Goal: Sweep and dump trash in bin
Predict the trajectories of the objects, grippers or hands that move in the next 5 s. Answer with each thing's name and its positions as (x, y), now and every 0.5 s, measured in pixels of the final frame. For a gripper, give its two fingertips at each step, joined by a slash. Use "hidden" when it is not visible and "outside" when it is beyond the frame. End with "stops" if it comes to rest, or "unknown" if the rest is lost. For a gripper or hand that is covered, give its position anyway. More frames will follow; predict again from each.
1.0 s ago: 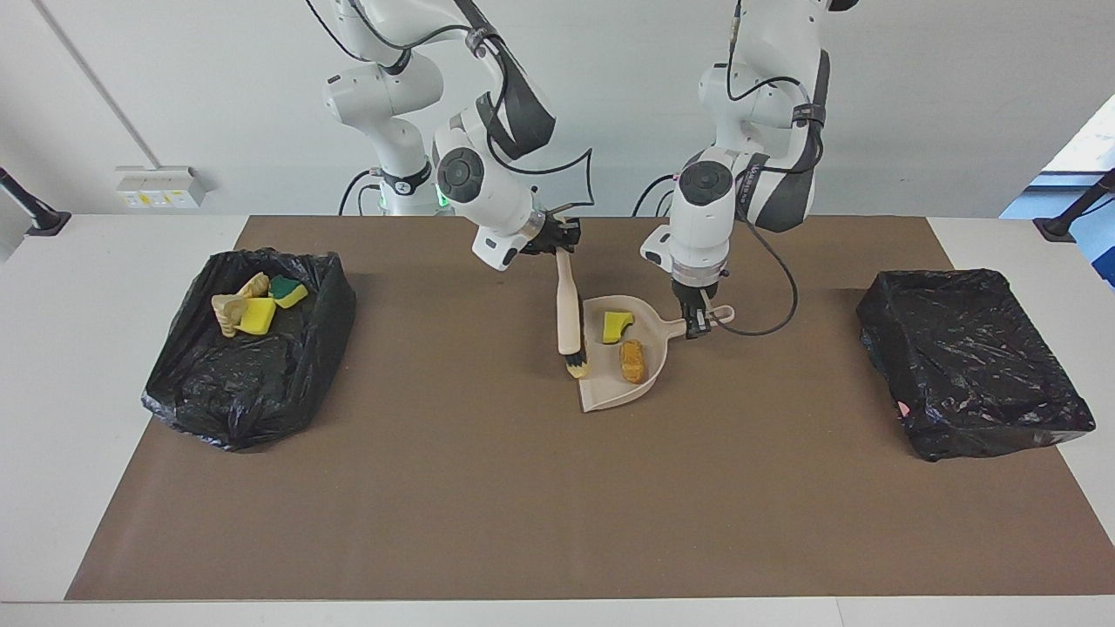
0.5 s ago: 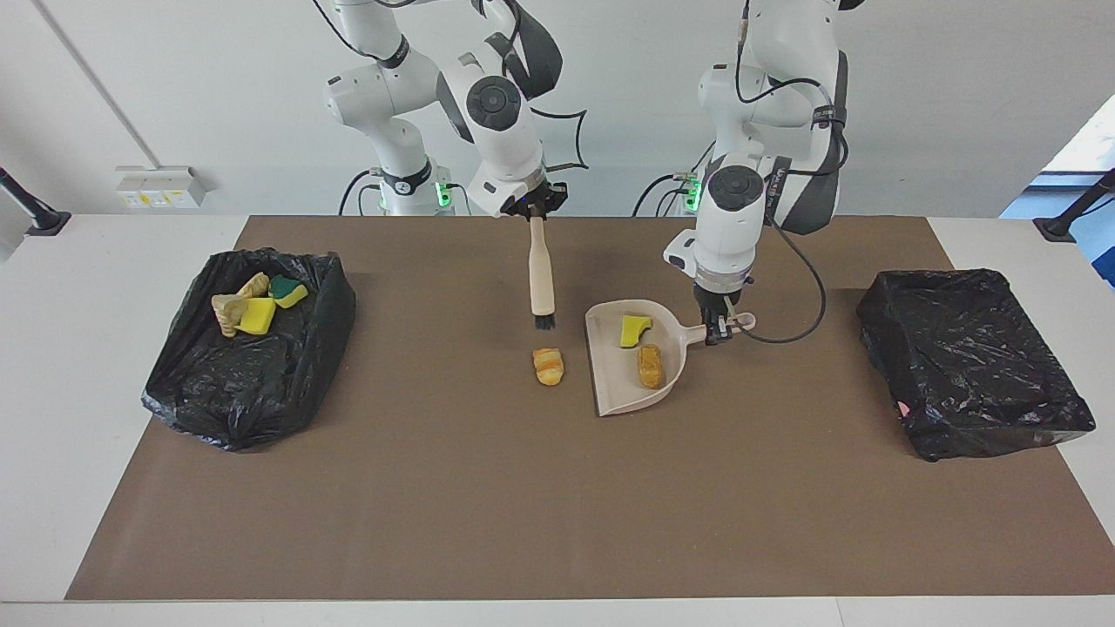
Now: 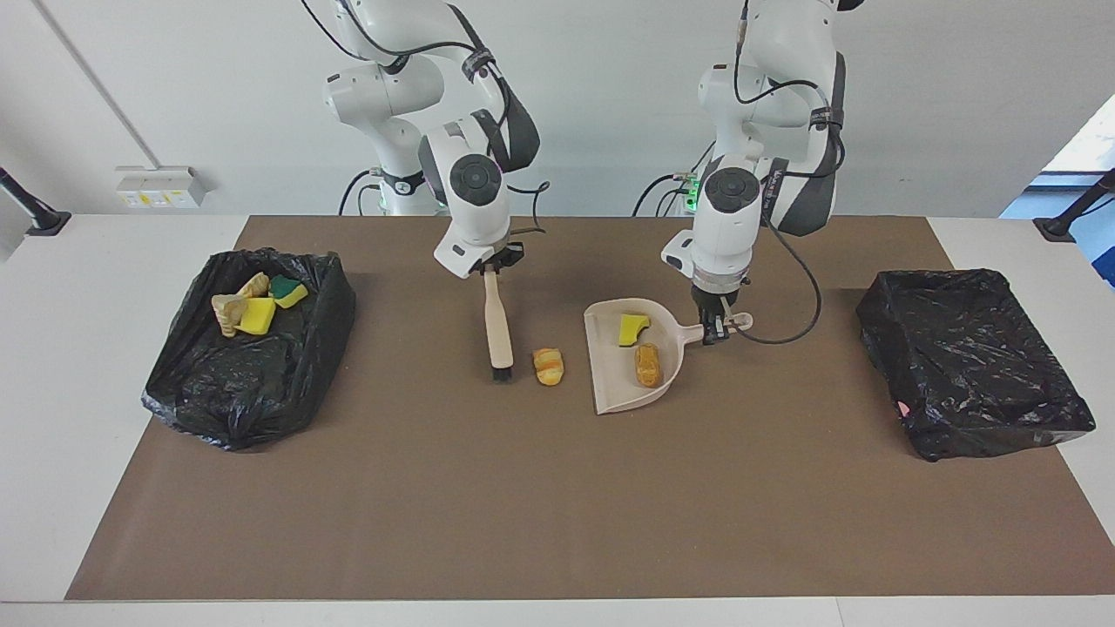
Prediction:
beige hand brush: (497, 320) (578, 303) (608, 287) (617, 273) (570, 237) (571, 233) (570, 249) stops
beige dustpan: (638, 352) (637, 352) (636, 350) (636, 350) (650, 347) (747, 333) (884, 314) (1009, 304) (1077, 318) (1107, 305) (1057, 323)
yellow sponge piece: (632, 327) (631, 327) (632, 326) (629, 327) (645, 324) (732, 303) (855, 284) (961, 275) (994, 297) (990, 312) hidden
orange-brown nugget: (646, 364) (646, 362) (646, 362) (646, 362) (659, 361) (760, 347) (904, 326) (1034, 312) (1011, 346) (1004, 363) (1005, 366)
golden pastry piece: (549, 366) (584, 366) (597, 360) (606, 366) (618, 362) (718, 347) (861, 327) (990, 320) (963, 341) (951, 345) (951, 345)
robot's left gripper: (704, 330)/(708, 343) (703, 328)/(707, 341) (702, 328)/(706, 341) (702, 327)/(706, 340) (717, 330)/(720, 344) (821, 314)/(827, 327) (973, 282)/(985, 295) (1106, 266)/outside outside outside outside
robot's right gripper: (484, 271)/(497, 270) (566, 253)/(578, 250) (601, 237)/(613, 233) (606, 220)/(618, 216) (570, 188)/(583, 187) (566, 191)/(578, 190) (565, 221)/(576, 220) (563, 222)/(574, 221) (561, 222)/(580, 221) (566, 232)/(609, 228) (518, 258)/(566, 259)

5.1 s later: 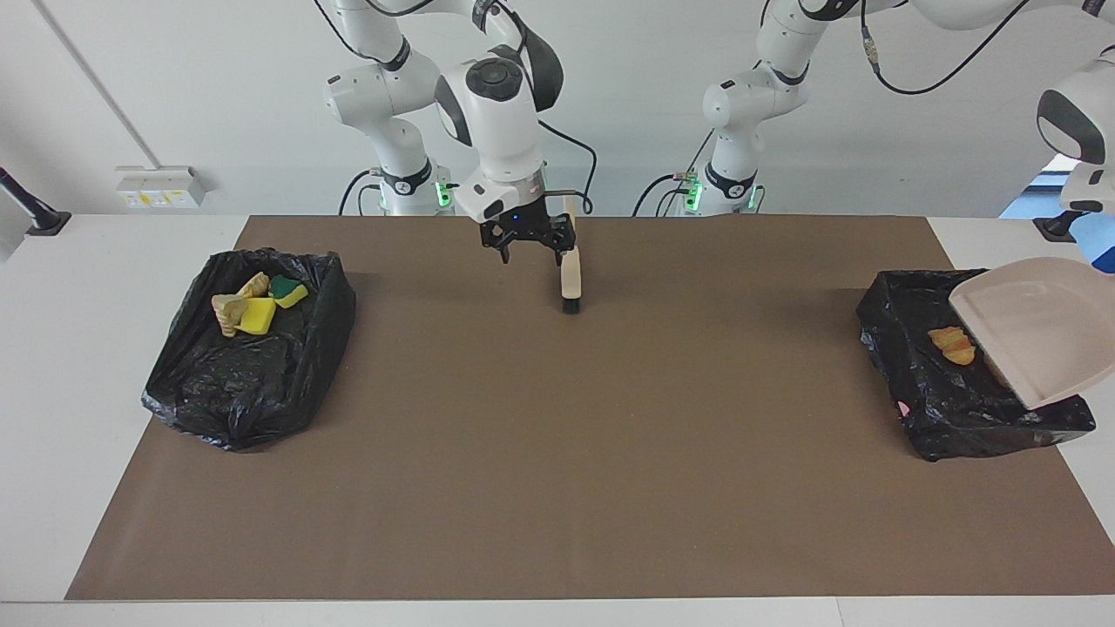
beige dustpan: (1045, 327) (864, 391) (736, 420) (653, 437) (615, 451) (596, 441) stops
robot's left gripper: outside (933, 334)/(948, 347) (753, 350)/(770, 356) (646, 361)/(663, 363) (595, 377)/(611, 376) (578, 371)/(597, 370) (591, 363)/(642, 360) (701, 272)/(756, 274) (817, 190)/(879, 193) (865, 192)/(929, 196) (871, 188)/(935, 193)
robot's right gripper: (507, 261)/(556, 263) (424, 263)/(478, 265) (306, 231)/(363, 237) (237, 183)/(298, 185) stops

